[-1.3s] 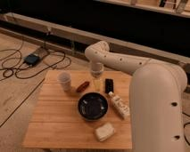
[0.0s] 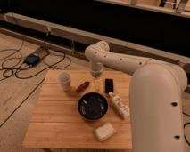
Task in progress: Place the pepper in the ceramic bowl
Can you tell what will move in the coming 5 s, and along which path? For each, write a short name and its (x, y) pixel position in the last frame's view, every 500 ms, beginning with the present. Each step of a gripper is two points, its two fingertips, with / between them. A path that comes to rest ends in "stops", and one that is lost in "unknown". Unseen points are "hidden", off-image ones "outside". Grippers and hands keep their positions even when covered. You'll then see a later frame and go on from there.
dark red pepper: (83, 87) (83, 87) (83, 87) (83, 87) (83, 87) (83, 87) (83, 87) (83, 87) (84, 86) (86, 85) (89, 88)
robot's right gripper: (97, 91)/(92, 77) (97, 91)/(92, 77) (96, 90)/(90, 75) (90, 88)/(81, 74) (89, 89)/(79, 76) (87, 90)/(77, 79) (86, 91)/(78, 81) (83, 88)/(81, 86) (83, 86)/(83, 85) (85, 83)/(84, 82) (88, 86)/(87, 86)

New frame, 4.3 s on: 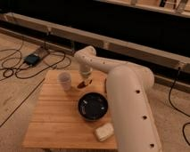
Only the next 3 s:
dark red pepper: (85, 84) (87, 87) (90, 92) (92, 100) (93, 104) (91, 107) (92, 107)
robot's right gripper: (84, 84)/(83, 83) (86, 84)/(86, 83) (90, 92)/(89, 91) (93, 101)/(90, 98) (98, 108)/(89, 97) (97, 108)/(87, 97) (97, 108)/(87, 97)

